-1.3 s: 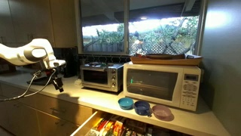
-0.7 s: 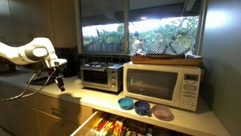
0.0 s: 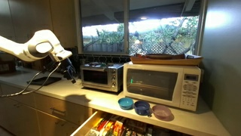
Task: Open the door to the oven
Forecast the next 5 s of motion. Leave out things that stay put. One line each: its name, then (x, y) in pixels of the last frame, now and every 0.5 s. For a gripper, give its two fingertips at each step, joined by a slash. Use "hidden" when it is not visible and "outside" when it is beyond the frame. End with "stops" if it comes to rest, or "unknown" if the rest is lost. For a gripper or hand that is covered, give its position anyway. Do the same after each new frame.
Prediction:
gripper: (75, 83)/(76, 77) (76, 78)/(79, 72) (81, 72)/(86, 65) (84, 71)/(90, 65) (84, 71)/(90, 64) (85, 72)/(90, 65) (89, 73)/(94, 67) (91, 75)/(95, 68) (91, 76)/(95, 69) (88, 78)/(93, 71) (83, 83)/(89, 76)

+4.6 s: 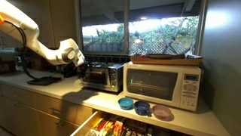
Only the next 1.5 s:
toaster oven door: (94, 78) (92, 80) (91, 85) (89, 90)
gripper: (87, 79)/(92, 72) (82, 84)/(89, 77) (76, 90)/(84, 83) (71, 92)/(82, 86)

